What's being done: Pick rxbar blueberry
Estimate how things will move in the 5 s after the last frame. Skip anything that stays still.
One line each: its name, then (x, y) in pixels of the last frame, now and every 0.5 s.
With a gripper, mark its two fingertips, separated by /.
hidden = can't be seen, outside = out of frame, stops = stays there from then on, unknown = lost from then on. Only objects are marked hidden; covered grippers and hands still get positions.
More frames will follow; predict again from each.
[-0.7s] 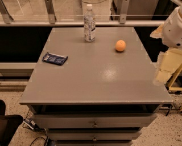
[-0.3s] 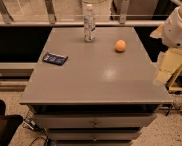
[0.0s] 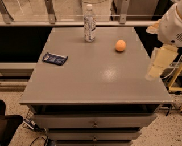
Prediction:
dark blue rxbar blueberry: (55, 59) (55, 59) (55, 59) (55, 59) (55, 59) (55, 59) (55, 59) (55, 59) (55, 59) (54, 59) (51, 60)
robot gripper: (148, 78)/(146, 31) (118, 68)/(124, 24) (89, 59)/(102, 20) (79, 56)/(93, 19) (69, 56)/(84, 22) (58, 60)/(72, 29) (50, 66)/(62, 37) (48, 72)/(60, 45) (47, 75)/(59, 48) (46, 75)/(58, 50) (45, 69)/(52, 54)

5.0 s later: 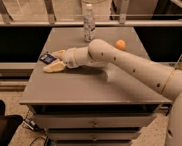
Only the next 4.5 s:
dark blue rxbar blueberry: (51, 60) (50, 61) (49, 61) (49, 61) (49, 61) (50, 58) (50, 55) (49, 54) (48, 54) (47, 50)
robot gripper: (45, 69)/(52, 54) (46, 66)/(50, 56) (46, 65)/(49, 56) (46, 65)/(49, 56) (46, 65)/(49, 56) (47, 62)/(50, 53) (47, 58)/(51, 49) (46, 57)/(50, 48) (45, 57)/(48, 48) (45, 53)/(48, 43)

